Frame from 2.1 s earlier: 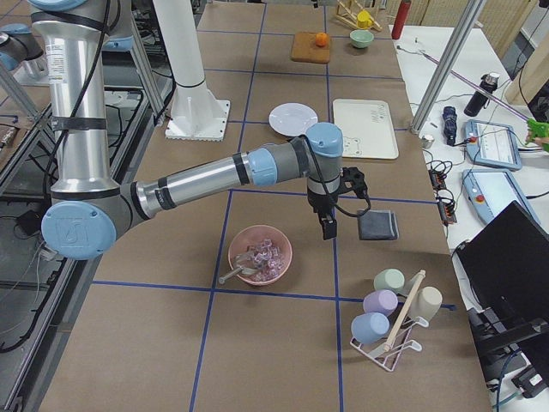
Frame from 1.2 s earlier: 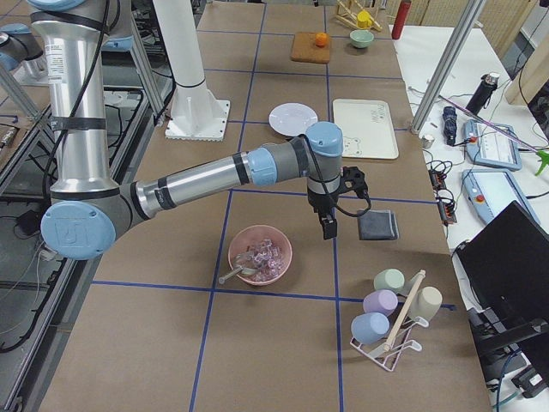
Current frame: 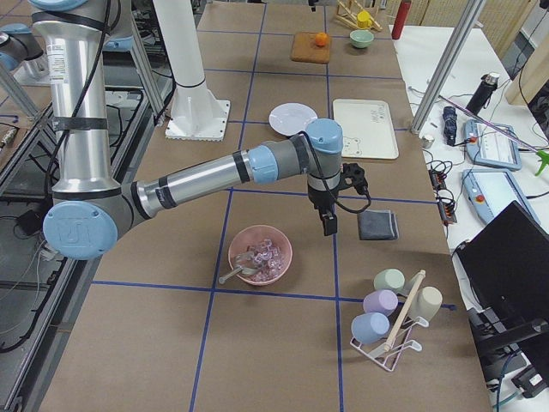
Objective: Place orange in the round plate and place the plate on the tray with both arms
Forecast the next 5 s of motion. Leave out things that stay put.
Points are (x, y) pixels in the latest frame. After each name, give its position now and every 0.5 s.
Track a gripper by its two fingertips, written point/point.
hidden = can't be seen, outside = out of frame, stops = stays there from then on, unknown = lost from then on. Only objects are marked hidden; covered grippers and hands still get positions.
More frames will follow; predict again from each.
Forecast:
orange: (321, 39) (321, 39) (321, 39) (321, 39) (320, 43) (319, 48) (316, 56) (308, 77) (299, 98) (293, 115) hidden
robot's left gripper: (316, 4)/(313, 13) (320, 20)/(316, 29) (325, 30)/(321, 39) (324, 36)/(321, 45) (322, 39)/(319, 46) (323, 41)/(321, 47) (310, 64)/(311, 70) (295, 100)/(296, 109) (294, 115)/(296, 124) (293, 117)/(294, 126) (296, 112)/(298, 121)
robot's right gripper: (318, 209)/(328, 234) (318, 210)/(328, 234) (317, 211)/(327, 235) (317, 211)/(327, 235) (318, 209)/(328, 233) (319, 207)/(328, 231) (322, 198)/(330, 222) (324, 189)/(330, 212) (321, 179)/(327, 201) (309, 154)/(312, 174) (298, 131)/(297, 151)

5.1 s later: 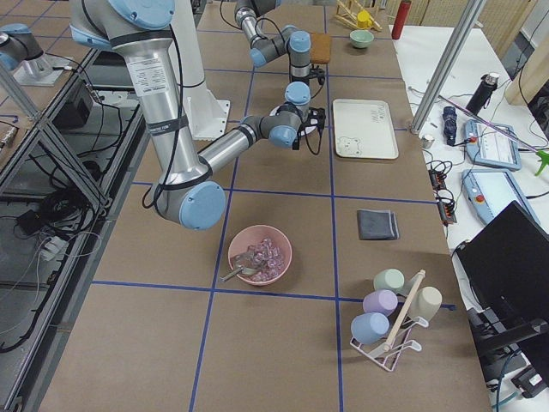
orange: hidden hidden hidden hidden (298, 120) (298, 120) (298, 119) (298, 116) (313, 115) (331, 114) (348, 113)
round white plate: (293, 118) (293, 118) (293, 118) (293, 118) (293, 118) (293, 118) (294, 118) (294, 116) (308, 114) (325, 113) (341, 111)
robot's left gripper: (298, 108)/(300, 117) (302, 90)/(305, 99) (310, 64)/(312, 72) (317, 50)/(319, 59) (319, 47)/(320, 55) (321, 40)/(321, 49) (322, 37)/(322, 45) (322, 36)/(322, 44) (324, 32)/(324, 41) (328, 22)/(327, 31) (330, 17)/(328, 26)
robot's right gripper: (297, 129)/(296, 148) (295, 128)/(292, 147) (294, 128)/(290, 146) (294, 126)/(288, 145) (291, 123)/(286, 141) (291, 123)/(287, 136) (287, 126)/(285, 134) (287, 126)/(286, 129) (292, 118)/(292, 120) (305, 116)/(305, 117) (330, 116)/(329, 117)

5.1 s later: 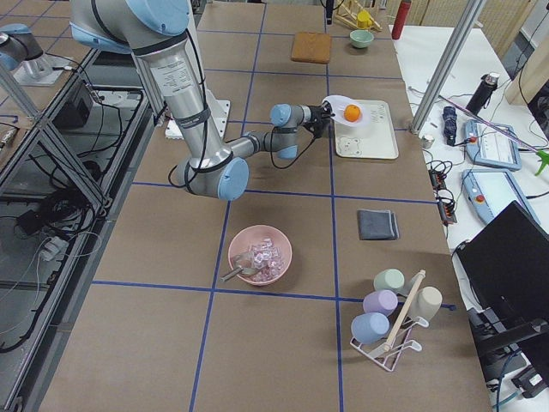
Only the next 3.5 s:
orange: (352, 112) (356, 117) (360, 121) (363, 124) stops
round white plate: (344, 111) (348, 115) (353, 120) (356, 124) stops
robot's left gripper: (330, 16)/(328, 26) (329, 15)/(328, 25) (330, 14)/(328, 24) (330, 14)/(328, 24) (329, 14)/(327, 24) (327, 13)/(323, 23) (325, 9)/(321, 19) (322, 7)/(319, 16)
robot's right gripper: (334, 116)/(333, 117) (343, 122)/(342, 123) (347, 118)/(343, 124) (336, 111)/(325, 126) (316, 124)/(308, 144) (332, 159)/(332, 182) (340, 191)/(348, 215) (336, 211)/(347, 236)

